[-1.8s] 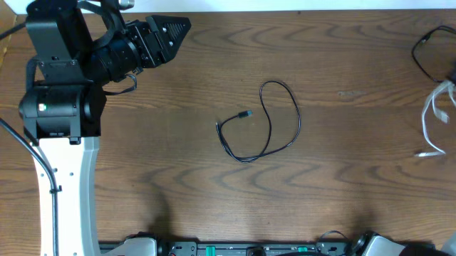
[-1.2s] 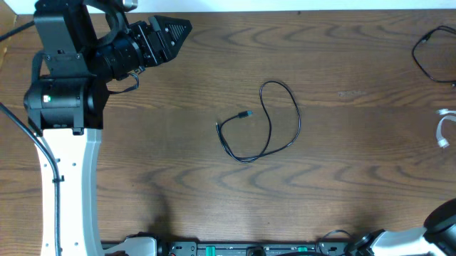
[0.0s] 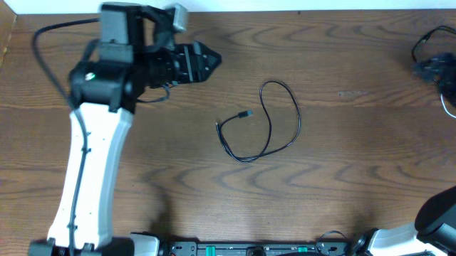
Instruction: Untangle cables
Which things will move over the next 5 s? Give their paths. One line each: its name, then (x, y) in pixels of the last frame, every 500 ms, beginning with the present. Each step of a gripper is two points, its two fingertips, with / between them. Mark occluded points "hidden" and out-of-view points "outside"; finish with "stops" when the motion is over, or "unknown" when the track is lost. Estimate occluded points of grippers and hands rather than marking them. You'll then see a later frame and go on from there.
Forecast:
black USB cable: (261, 127) (261, 127) (261, 127) (310, 102) (370, 71) (413, 103) (437, 122) (437, 115) (437, 112) hidden hidden
robot's left gripper: (203, 58)/(223, 58) (200, 63)/(221, 63) (199, 67)/(220, 66) (198, 68)/(220, 67) (198, 72)/(219, 71) (198, 72)/(219, 71) (198, 72)/(219, 71) (198, 72)/(219, 71) (194, 69)/(222, 68) (188, 68)/(223, 67) (188, 68)/(223, 67)
robot's right gripper: (413, 64)/(436, 84) (310, 88)/(331, 90) (284, 107)/(285, 107) (307, 51)/(307, 51) (398, 31)/(398, 31) outside outside outside (427, 57)/(439, 70) (381, 73)/(420, 77) (384, 86)/(433, 88)

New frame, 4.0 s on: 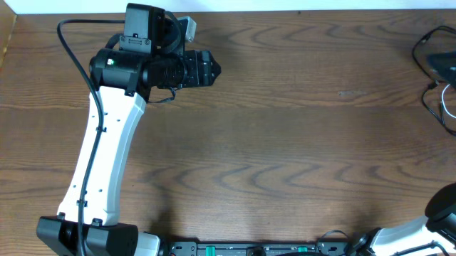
robot's left gripper: (194, 69)/(222, 68) (188, 68)/(223, 67) (188, 68)/(223, 67) (188, 69)/(223, 67) (188, 68)/(223, 67) (188, 68)/(223, 67) (188, 68)/(223, 67) (188, 68)/(223, 67) (188, 69)/(223, 67) (172, 59)/(212, 60) (128, 83)/(174, 86)
robot's right gripper: (427, 57)/(439, 70) (381, 73)/(420, 77) (384, 86)/(433, 88) (382, 74)/(432, 73) (352, 112)/(398, 106) (339, 136)/(382, 128) (333, 142)/(373, 134) (330, 147)/(369, 140) stops

